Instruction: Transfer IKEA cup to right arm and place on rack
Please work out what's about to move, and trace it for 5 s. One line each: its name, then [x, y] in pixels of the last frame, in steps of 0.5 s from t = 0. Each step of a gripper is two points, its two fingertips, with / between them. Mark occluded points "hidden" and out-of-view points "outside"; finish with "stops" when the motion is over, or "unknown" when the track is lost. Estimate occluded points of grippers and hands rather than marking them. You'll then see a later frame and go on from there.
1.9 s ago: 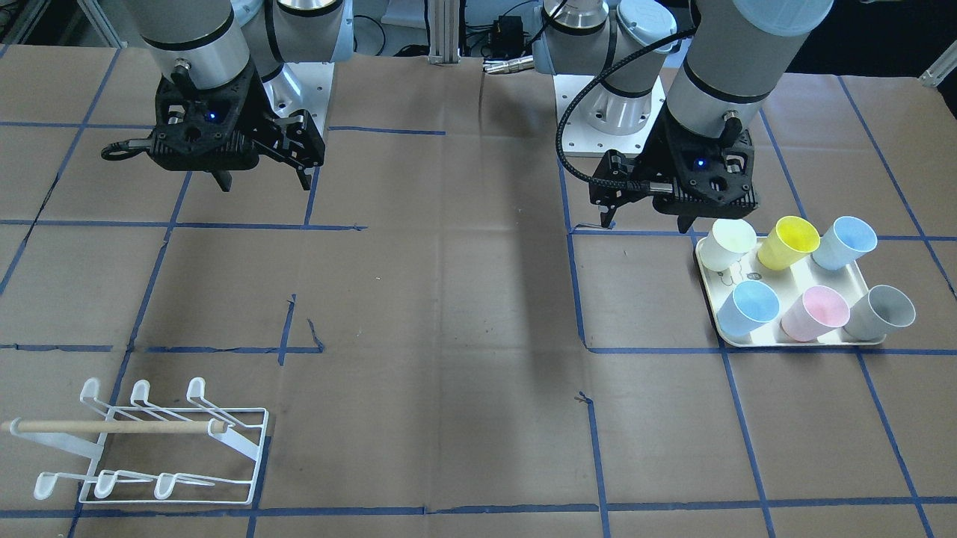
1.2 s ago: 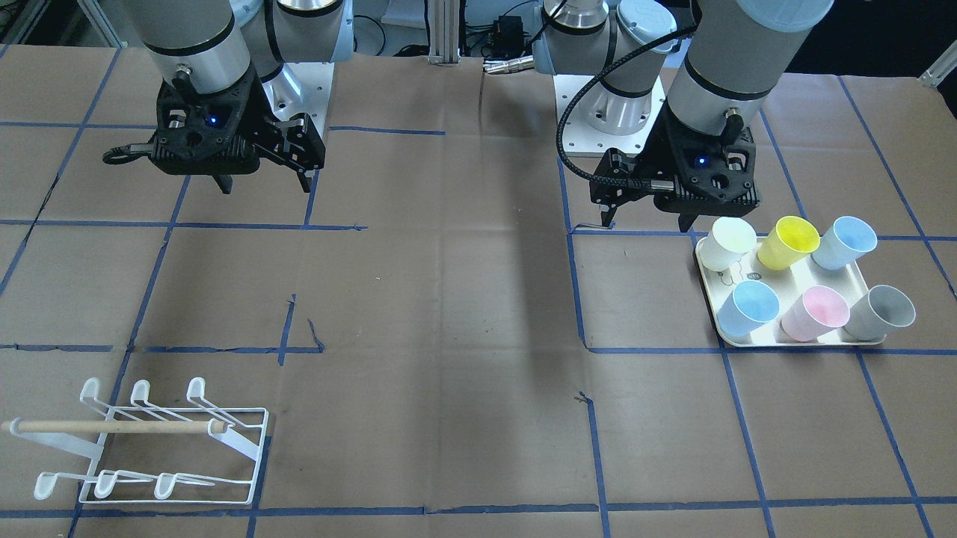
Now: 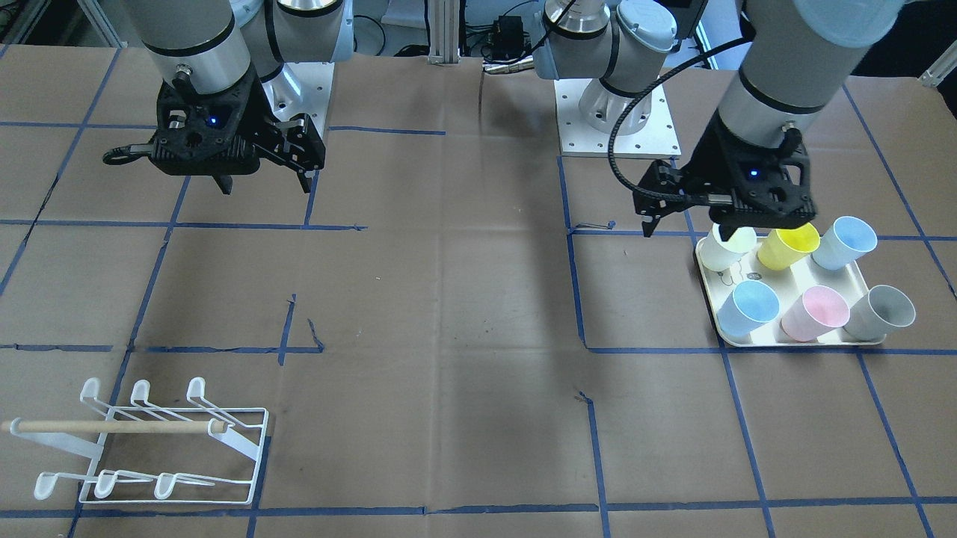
light blue cup: [748, 308] [748, 308] [748, 308] [748, 308] [748, 308] [748, 308] [748, 308] [750, 308] [767, 308] [789, 307] [814, 307]
robot's left gripper: [717, 235]/[648, 232] [815, 244]/[751, 241] [815, 260]/[755, 257] [775, 280]/[720, 278] [759, 299]/[707, 296] [752, 300]/[701, 298] [751, 301]/[709, 300] [734, 303]/[726, 302] [747, 302]/[745, 302] [787, 276]/[785, 276] [815, 269]/[814, 269]
robot's right gripper: [306, 186]/[234, 188] [306, 186]/[234, 188] [306, 186]/[234, 188] [306, 187]/[234, 188] [305, 187]/[233, 189] [315, 211]/[244, 214] [338, 239]/[277, 233] [363, 257]/[315, 252] [383, 250]/[350, 254] [395, 221]/[375, 237] [391, 199]/[378, 224]

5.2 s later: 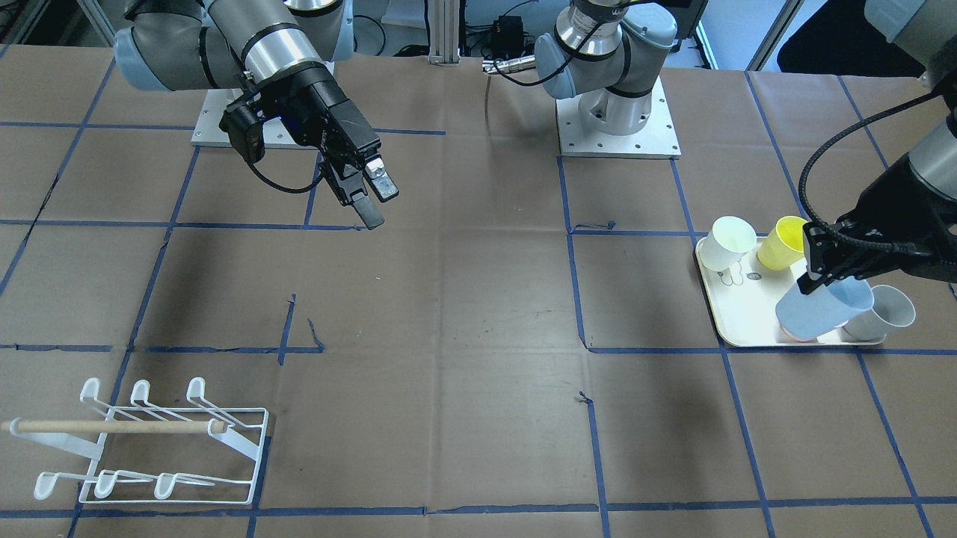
light blue cup: [824, 306] [718, 307] [612, 309] [527, 291] [484, 234] [477, 224] stops
robot's left gripper: [804, 289]/[803, 288] [740, 330]/[738, 329] [609, 307]/[607, 306] [509, 255]/[507, 253] [476, 205]/[475, 204] [471, 194]/[470, 193] stops
robot's right gripper: [389, 198]/[378, 223] [385, 202]/[375, 225] [364, 212]/[371, 225] [363, 211]/[374, 222] [382, 201]/[392, 214] [407, 209]/[413, 219] [416, 219]/[421, 224] [431, 219]/[435, 220] [443, 224]/[447, 223] [458, 234]/[460, 232] [465, 234]/[465, 231]

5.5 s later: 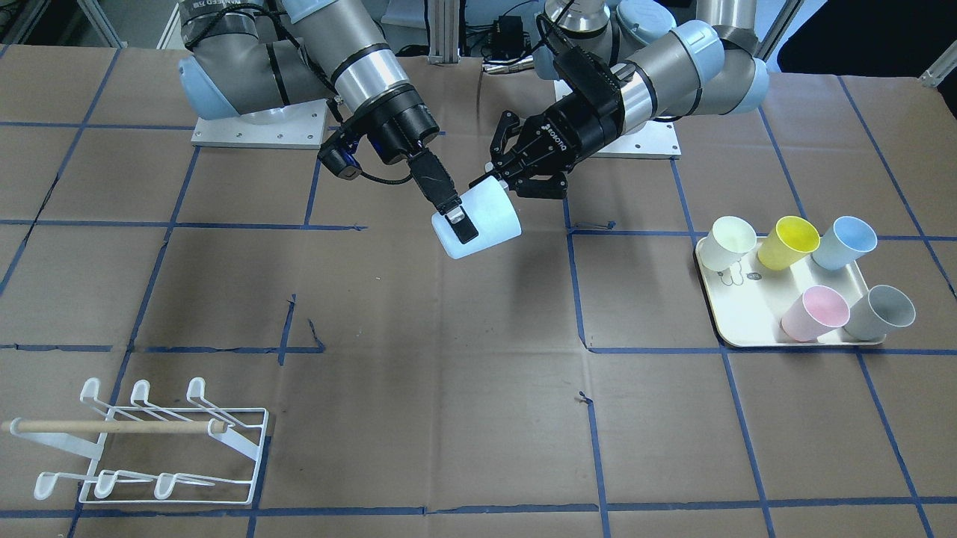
light blue cup: [476, 221] [474, 223] [473, 224] [469, 227] [395, 275] [303, 321] [195, 365] [125, 419] [110, 469] [123, 485] [142, 478]
robot's left gripper: [472, 195]/[471, 193] [475, 199]/[469, 191] [493, 212]/[463, 170] [552, 235]/[504, 182] [646, 275]/[582, 231] [726, 295]/[658, 273] [730, 266]/[665, 259] [723, 219]/[655, 218] [716, 190]/[646, 188] [741, 183]/[671, 183] [794, 179]/[728, 177]
robot's right gripper: [469, 236]/[468, 233] [470, 237]/[470, 235] [470, 238]/[469, 235] [462, 246]/[463, 243] [399, 294]/[395, 294] [314, 329]/[289, 335] [212, 367]/[165, 369] [139, 433]/[81, 422] [122, 496]/[63, 484] [134, 513]/[77, 501] [161, 495]/[107, 483]

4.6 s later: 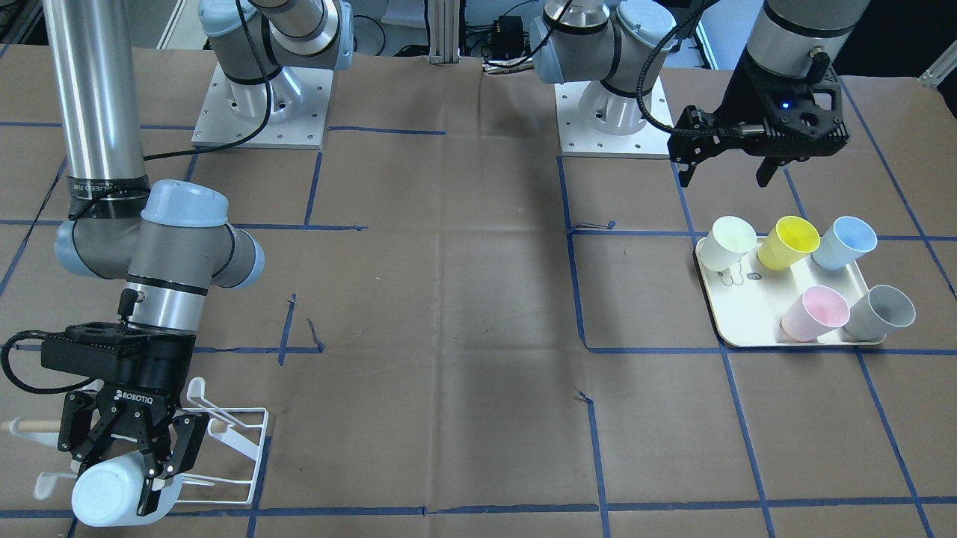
light blue cup: [126, 489] [146, 475] [166, 481] [179, 489] stops
white cup: [727, 244] [727, 244] [727, 244] [727, 244] [727, 244] [727, 244] [727, 244] [752, 241] [784, 237] [809, 239] [756, 296]
robot's left gripper: [754, 183]/[684, 183] [797, 176]/[734, 175] [784, 169]/[731, 168] [766, 192]/[716, 189] [747, 219]/[699, 218] [737, 235]/[691, 233] [732, 237]/[694, 235] [721, 238]/[708, 238] [741, 239]/[740, 239] [797, 220]/[796, 220] [818, 269]/[817, 268]
robot's right gripper: [140, 511]/[83, 498] [164, 493]/[111, 482] [175, 490]/[104, 475] [173, 490]/[98, 476] [150, 465]/[67, 451] [213, 356]/[141, 357] [271, 276]/[235, 295] [306, 252]/[302, 275] [312, 228]/[328, 257] [313, 224]/[334, 253] [313, 234]/[334, 259]

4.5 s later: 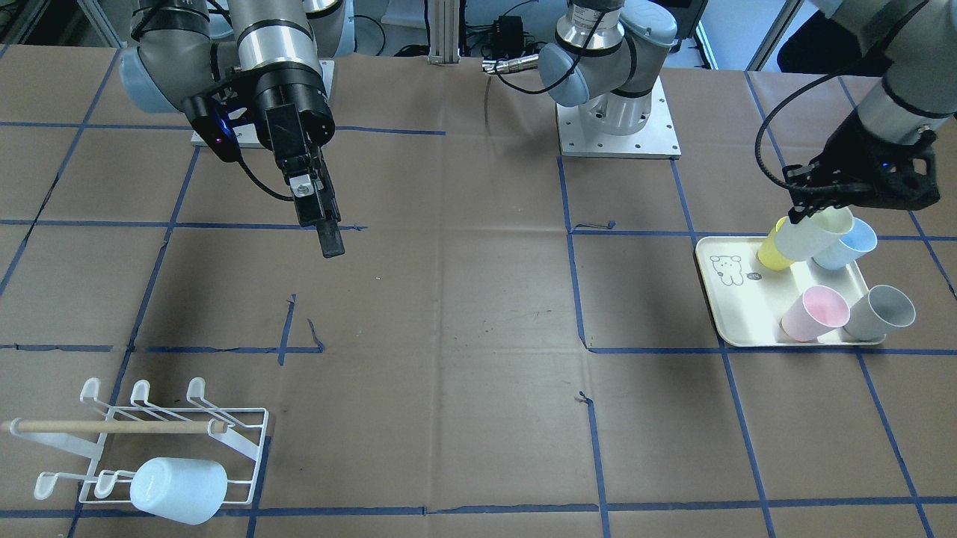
white cup: [813, 233] [761, 291] [708, 348] [635, 371] [534, 322] [512, 288] [490, 253] [481, 240] [486, 248] stops
robot's left gripper: [791, 222]/[790, 222] [820, 261]/[819, 260] [748, 341]/[747, 340] [623, 343]/[621, 341] [523, 283]/[522, 281] [485, 221]/[484, 219] [478, 205]/[477, 204] [481, 214]/[481, 212] [485, 222]/[484, 220] stops
robot's right gripper: [313, 224]/[334, 252] [313, 234]/[334, 259] [312, 238]/[332, 262] [318, 236]/[338, 260] [352, 237]/[372, 252] [364, 244]/[387, 252] [374, 253]/[391, 254] [387, 240]/[396, 237] [415, 227]/[419, 224] [433, 239]/[434, 233] [450, 258]/[448, 247]

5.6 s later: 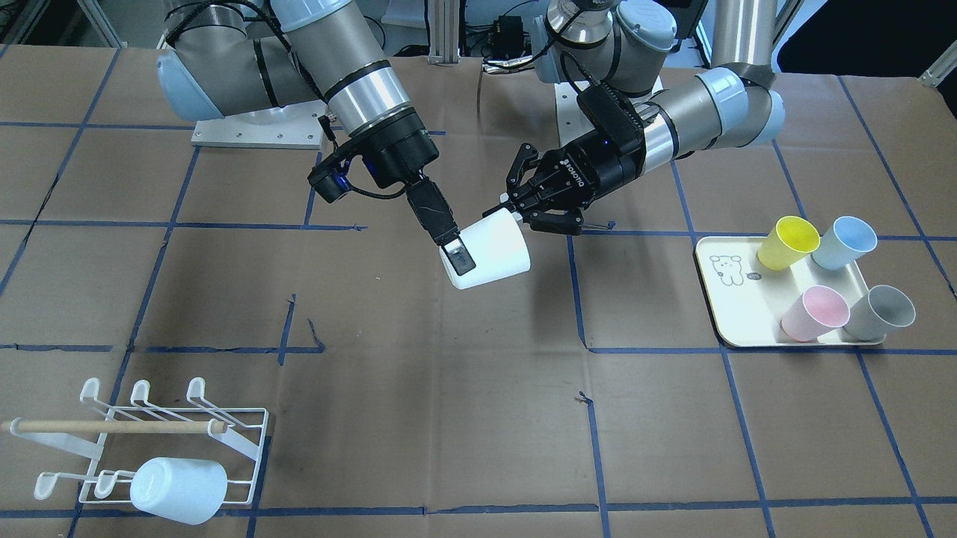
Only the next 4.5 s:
white cup: [486, 250] [486, 250] [486, 250] [486, 249] [487, 247] [474, 254] [419, 281] [364, 309] [270, 355] [148, 414]
robot's left gripper: [484, 223]/[484, 222] [484, 224]/[484, 222] [485, 223]/[484, 222] [485, 223]/[484, 222] [488, 226]/[483, 218] [509, 242]/[480, 196] [577, 265]/[530, 209] [657, 310]/[595, 260] [697, 369]/[624, 336] [669, 318]/[597, 305]
robot's right gripper: [466, 267]/[460, 254] [479, 273]/[470, 259] [482, 273]/[473, 261] [485, 274]/[477, 263] [485, 274]/[478, 264] [485, 274]/[478, 264] [468, 288]/[461, 278] [393, 327]/[381, 321] [285, 367]/[256, 368] [174, 425]/[126, 430]

